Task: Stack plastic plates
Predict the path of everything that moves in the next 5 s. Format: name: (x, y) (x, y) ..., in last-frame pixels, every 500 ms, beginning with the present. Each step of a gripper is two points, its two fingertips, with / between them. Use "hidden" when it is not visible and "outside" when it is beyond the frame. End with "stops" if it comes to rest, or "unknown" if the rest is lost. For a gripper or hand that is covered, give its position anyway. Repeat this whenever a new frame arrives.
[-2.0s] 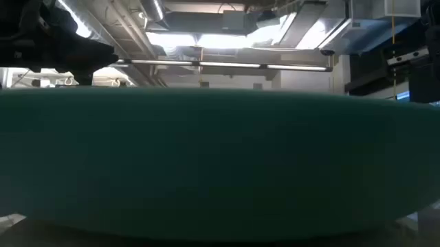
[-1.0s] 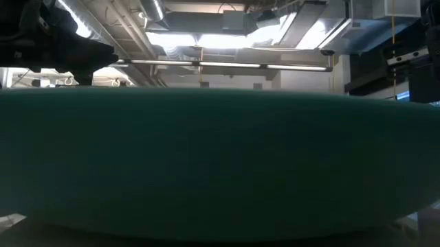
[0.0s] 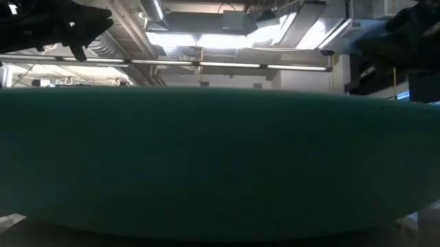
large teal plate: (220, 161) (220, 161) (220, 161) (220, 161) (220, 161) (220, 161) (272, 154) (283, 155) (247, 127) (236, 128) (235, 138)
robot's left gripper: (113, 20)/(112, 13) (129, 19)/(127, 12) (146, 12)/(144, 5) (149, 21)/(148, 14) (148, 15)/(147, 7) (148, 15)/(147, 8) (148, 15)/(147, 8) (149, 17)/(148, 9) stops
robot's right gripper: (355, 46)/(355, 46) (334, 44)/(334, 44) (318, 67)/(318, 68) (286, 71)/(286, 71) (257, 113)/(256, 117) (264, 147)/(262, 150) (262, 149)/(262, 149) (252, 110)/(252, 110) (247, 86)/(248, 86) (245, 108)/(245, 108) (246, 130)/(246, 130)

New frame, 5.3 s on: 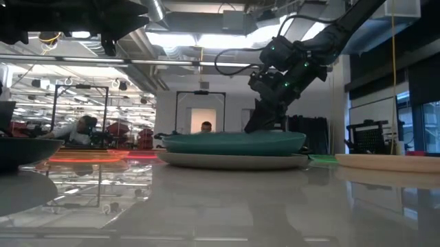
magenta plate: hidden hidden hidden hidden hidden hidden (425, 114) (294, 71) (260, 108) (237, 133) (233, 136)
robot's left gripper: (149, 19)/(148, 10) (148, 11)/(147, 2) stops
robot's right gripper: (246, 131)/(247, 131) (262, 92)/(261, 97) (369, 40)/(355, 55) outside outside outside (439, 114)/(439, 114) (294, 63)/(294, 63) (264, 93)/(264, 93) (254, 131)/(254, 131) (252, 131)/(254, 132)

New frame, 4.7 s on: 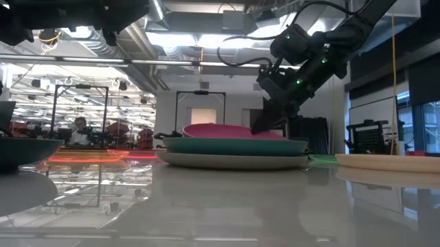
peach plate: (392, 163) (392, 163) (392, 163) (392, 163) (390, 163) (369, 151) (322, 123) (263, 104) (245, 126) hidden hidden
robot's left gripper: (149, 8)/(148, 1) (149, 8)/(148, 1) (149, 7)/outside (149, 7)/outside (149, 7)/outside (149, 7)/outside (149, 7)/outside (149, 7)/outside (149, 7)/outside (149, 7)/outside (176, 3)/outside
robot's right gripper: (253, 132)/(253, 132) (252, 126)/(255, 128) (314, 100)/(313, 103) (373, 142)/(370, 142) (383, 164)/(379, 163) (382, 166)/(381, 166) (325, 114)/(325, 114) (267, 88)/(267, 88) (246, 121)/(246, 121) (250, 134)/(248, 135) (306, 72)/(294, 78)

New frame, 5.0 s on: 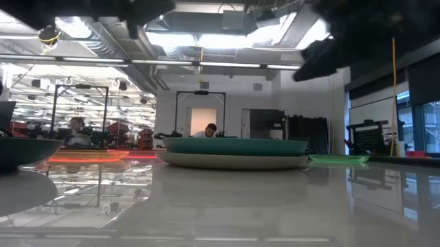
dark green plate: (22, 152) (22, 152) (22, 152) (21, 152) (20, 152) (14, 149) (16, 151) (16, 151) (16, 151) (24, 142) (109, 85)
robot's left gripper: (176, 3)/outside (193, 38)/(196, 31) (106, 18)/(111, 2) (22, 96)/(28, 90) (13, 140)/(16, 140) outside outside outside outside outside (106, 61)/(106, 61)
robot's right gripper: (306, 72)/(294, 78) (345, 101)/(330, 104) (337, 106)/(324, 107) (331, 107)/(320, 106) stops

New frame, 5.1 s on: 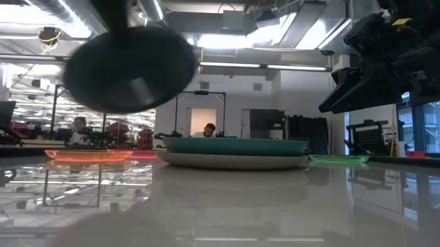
dark green plate: (129, 71) (225, 70) (233, 97) (240, 125) (236, 134) stops
translucent orange plate: (88, 155) (88, 155) (88, 155) (88, 155) (88, 155) (88, 155) (89, 155) (89, 155) (106, 144) (146, 117) (200, 89)
robot's left gripper: (128, 50)/(128, 50) (224, 64)/(225, 65) (239, 106)/(239, 106) (237, 110)/(239, 110) (184, 85)/(184, 84) (117, 107)/(118, 106) (96, 145)/(97, 146) (94, 158)/(95, 159) (96, 159)/(96, 160) (149, 106)/(149, 106) (203, 53)/(203, 53)
robot's right gripper: (332, 110)/(321, 109) (332, 110)/(321, 109) (332, 110)/(321, 109) (332, 111)/(322, 110) (332, 111)/(322, 111) (331, 122)/(321, 120) (327, 122)/(317, 119) stops

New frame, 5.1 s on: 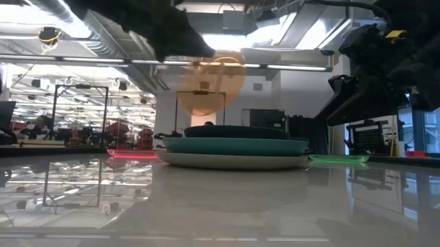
translucent orange plate: (211, 83) (230, 108) hidden hidden hidden hidden hidden hidden hidden hidden hidden
robot's left gripper: (213, 53)/(213, 53) (234, 86)/(234, 85) (232, 97)/(234, 96) (211, 87)/(213, 85) (168, 108)/(170, 109) (149, 134)/(151, 136) (138, 150)/(138, 152) (137, 151)/(137, 153) (143, 144)/(143, 146) (131, 153)/(132, 156) (134, 155)/(134, 155)

